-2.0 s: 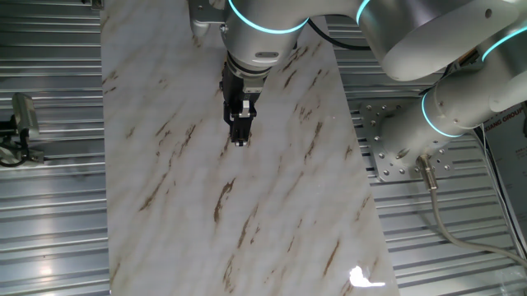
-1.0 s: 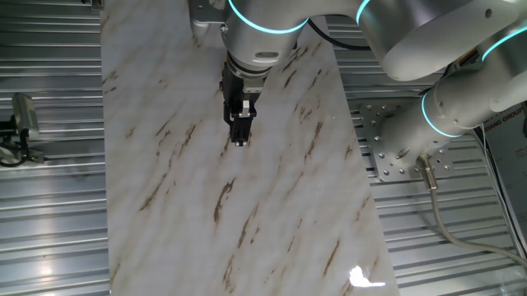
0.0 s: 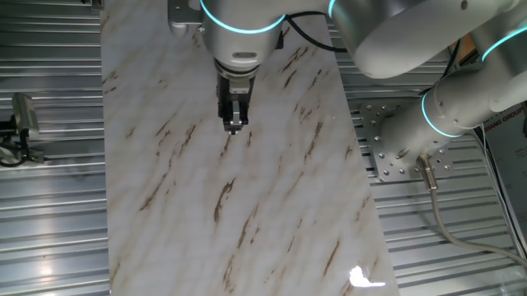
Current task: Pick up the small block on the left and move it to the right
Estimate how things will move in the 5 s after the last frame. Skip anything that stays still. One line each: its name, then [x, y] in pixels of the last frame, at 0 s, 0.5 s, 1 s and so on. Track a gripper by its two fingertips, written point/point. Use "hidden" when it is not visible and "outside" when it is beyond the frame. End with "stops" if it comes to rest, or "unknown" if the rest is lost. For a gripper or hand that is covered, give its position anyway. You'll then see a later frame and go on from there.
gripper: [231, 131]/[229, 107] [231, 120]/[230, 118] [232, 119]/[232, 119] [233, 113]/[233, 113] [238, 103]/[238, 103] [243, 93]/[243, 93] [247, 86]/[247, 86] [250, 82]/[250, 82] [249, 83]/[249, 83] [249, 85]/[249, 85] [245, 89]/[245, 89]

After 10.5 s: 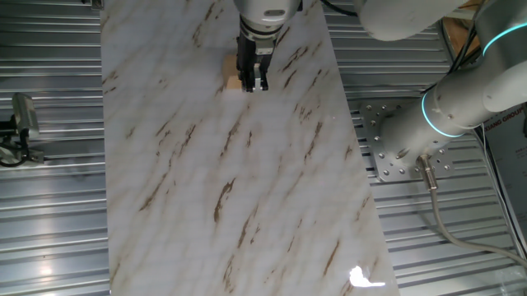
gripper: [246, 89]/[246, 89] [246, 89]/[246, 89] [241, 86]/[241, 86] [232, 81]/[232, 81] [225, 79]/[225, 79] [220, 78]/[220, 78] [216, 78]/[216, 78] [215, 79]/[215, 79] [213, 80]/[213, 80] [217, 81]/[217, 81] [219, 83]/[219, 83]

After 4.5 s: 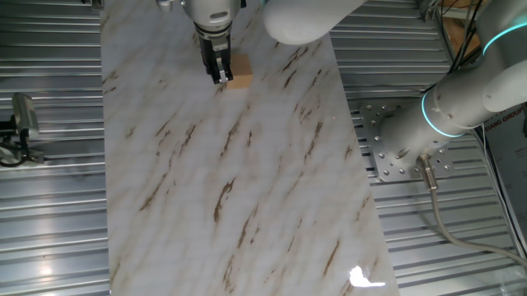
gripper: [217, 81]/[217, 81] [219, 83]/[219, 83] [225, 84]/[225, 84] stops

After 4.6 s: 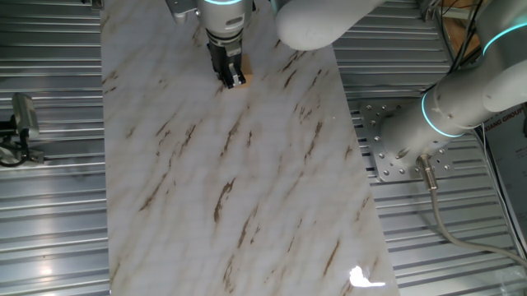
gripper: [227, 86]/[227, 86] [227, 86]/[227, 86] [227, 86]/[227, 86] [227, 86]/[227, 86] [227, 86]/[227, 86] [227, 86]/[227, 86] [227, 81]/[227, 81] [229, 74]/[229, 74] [232, 68]/[232, 68] [235, 69]/[231, 64] [239, 73]/[229, 59]

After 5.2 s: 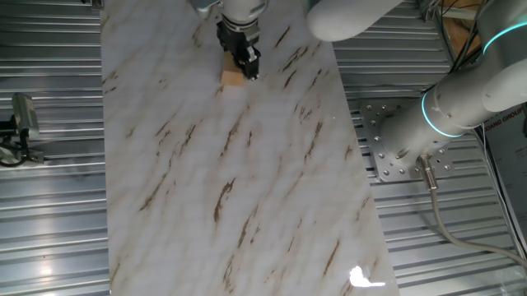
gripper: [244, 74]/[230, 55] [251, 78]/[227, 47] [250, 78]/[226, 48] [251, 78]/[229, 47] [250, 76]/[229, 51] [256, 72]/[224, 53] [260, 69]/[222, 56] [258, 69]/[223, 58] [256, 71]/[226, 60] [259, 73]/[222, 58] [254, 74]/[225, 62]

